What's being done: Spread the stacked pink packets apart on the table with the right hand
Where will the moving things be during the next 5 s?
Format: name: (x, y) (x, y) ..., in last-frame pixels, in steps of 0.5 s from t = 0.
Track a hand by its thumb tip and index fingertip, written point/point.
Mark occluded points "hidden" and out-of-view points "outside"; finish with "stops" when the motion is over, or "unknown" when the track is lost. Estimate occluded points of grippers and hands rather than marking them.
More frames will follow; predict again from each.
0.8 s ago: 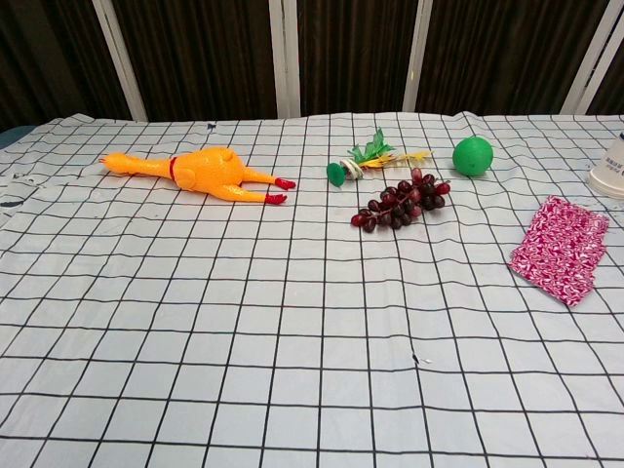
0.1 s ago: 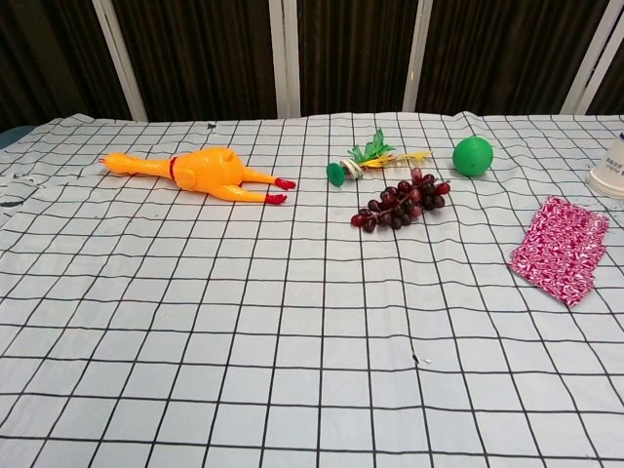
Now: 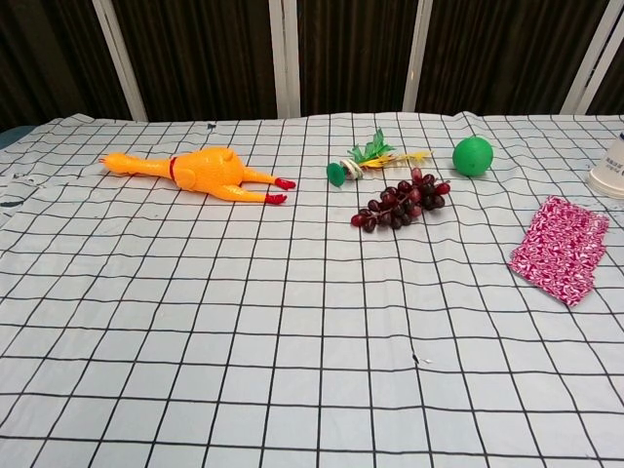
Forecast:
pink patterned packet: (551, 275) (551, 275) (551, 275) (551, 275) (551, 277) (547, 282) (530, 299) (517, 310) stops
right hand: outside outside outside (622, 292)/(562, 267) (614, 301)/(555, 274) (604, 313)/(546, 284) (591, 334)/(530, 302) (583, 324)/(520, 291) (603, 301)/(546, 270) (622, 292)/(570, 264) (617, 297)/(564, 272)

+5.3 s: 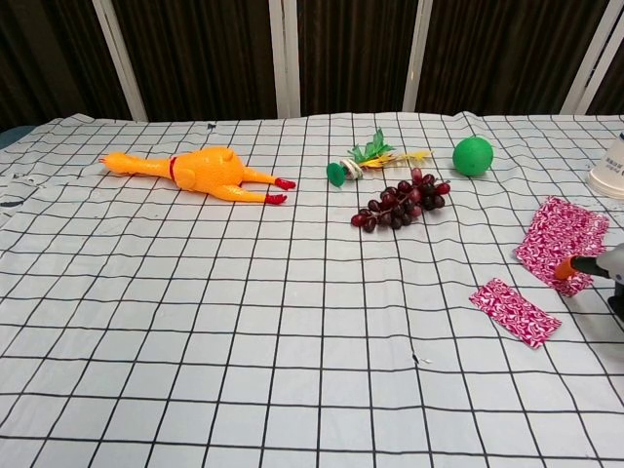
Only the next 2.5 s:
pink patterned packet: (553, 266) (521, 263) (501, 262) (490, 259) (476, 248) (470, 241)
right hand: (610, 301)/(558, 276) (576, 296)/(527, 273) (534, 286)/(500, 271) (511, 269)/(490, 269) (511, 252)/(479, 240) (580, 238)/(533, 210)

